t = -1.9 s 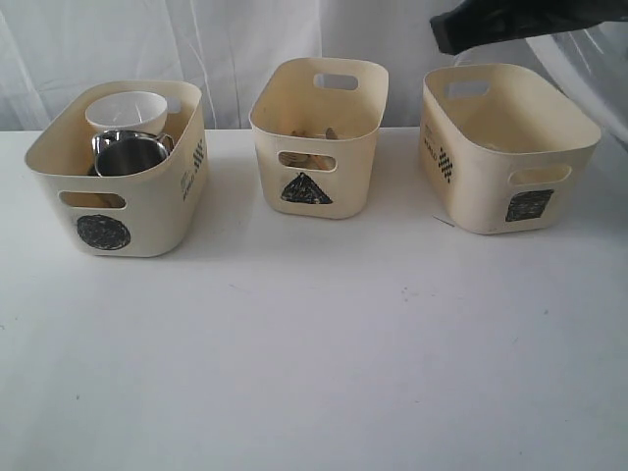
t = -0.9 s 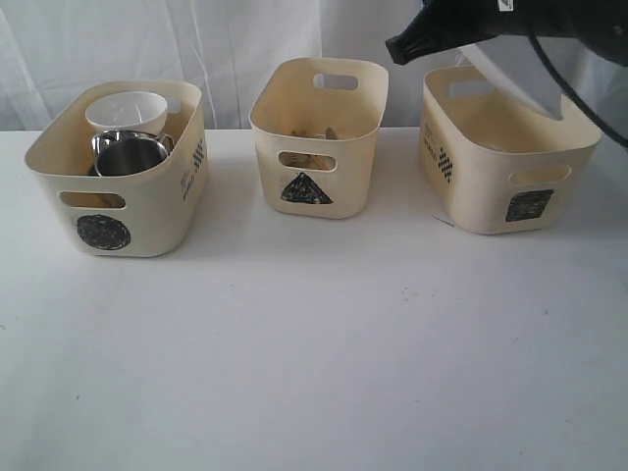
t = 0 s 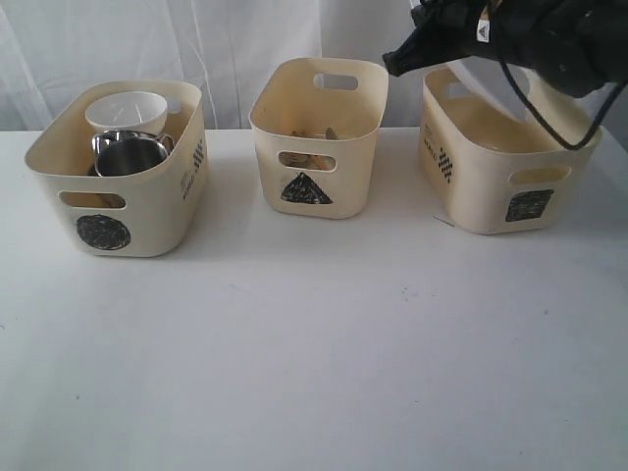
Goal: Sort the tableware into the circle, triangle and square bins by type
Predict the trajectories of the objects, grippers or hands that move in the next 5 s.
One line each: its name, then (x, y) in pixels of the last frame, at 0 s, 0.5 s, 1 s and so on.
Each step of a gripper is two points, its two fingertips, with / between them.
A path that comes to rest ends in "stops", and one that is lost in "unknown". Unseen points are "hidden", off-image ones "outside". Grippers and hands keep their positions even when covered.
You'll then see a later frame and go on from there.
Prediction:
white plate: (491, 72) (481, 96) (471, 99) (467, 100) stops
cream bin with square label: (506, 147) (504, 145) (501, 140) stops
robot's right gripper: (418, 16)/(421, 15) (415, 45)/(417, 44) (413, 51)/(417, 49) (416, 8)/outside (462, 24)/(485, 17) (564, 93)/(564, 93) outside outside outside outside outside

